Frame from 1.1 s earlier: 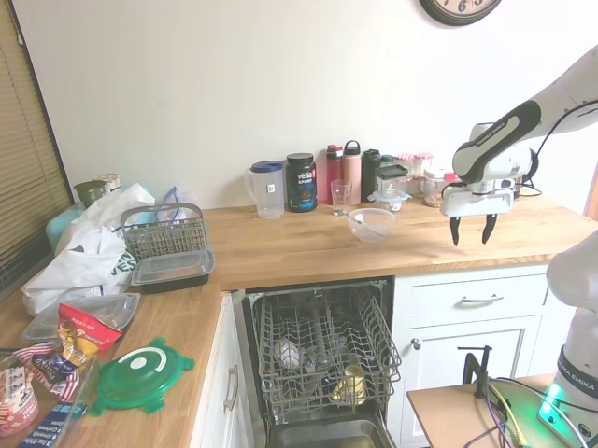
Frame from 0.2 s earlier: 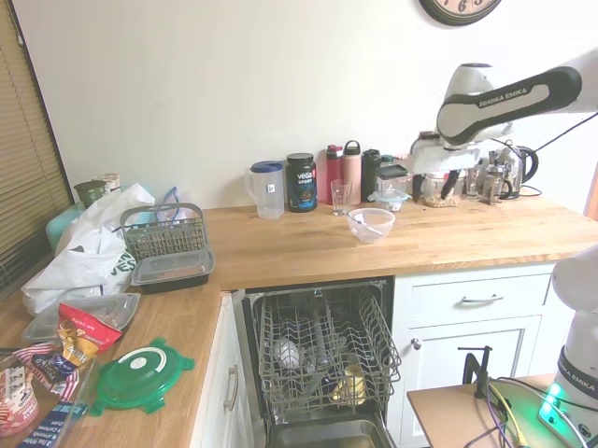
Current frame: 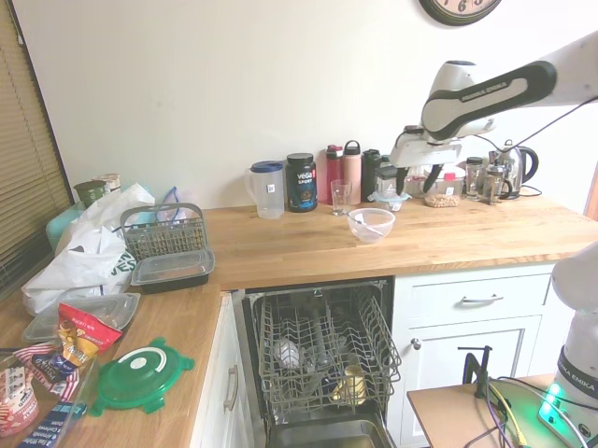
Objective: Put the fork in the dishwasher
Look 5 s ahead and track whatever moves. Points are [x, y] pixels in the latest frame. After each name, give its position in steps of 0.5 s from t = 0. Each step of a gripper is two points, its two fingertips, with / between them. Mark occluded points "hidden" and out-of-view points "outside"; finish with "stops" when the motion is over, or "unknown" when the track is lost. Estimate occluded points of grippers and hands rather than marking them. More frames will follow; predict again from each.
silver fork: [363, 224] [363, 224] [363, 224] [363, 224] [363, 224] [363, 224] [364, 225] [368, 228] [368, 223] [356, 183] [340, 215]
gripper: [426, 191]/[402, 194] [393, 199]/[371, 203] [386, 207]/[364, 210] [384, 215]/[363, 219] [381, 225]/[361, 229] [382, 229]/[362, 235] [378, 230]/[364, 233] [374, 229]/[369, 231] [372, 227]/[371, 227] [359, 183]/[358, 183] [337, 210]/[337, 211]

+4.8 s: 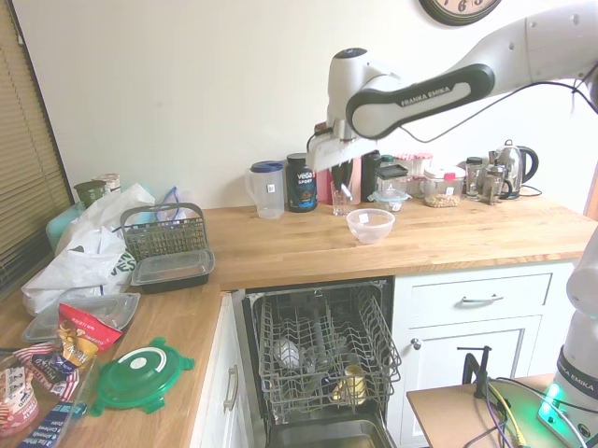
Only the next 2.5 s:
silver fork: [342, 187] [338, 257] [337, 316] [342, 335] [348, 350] [353, 362]
gripper: [343, 184]/[343, 184] [339, 263]/[338, 263] [343, 324]/[342, 324] [347, 337]/[347, 338] [345, 330]/[343, 333] [319, 272]/[308, 282]

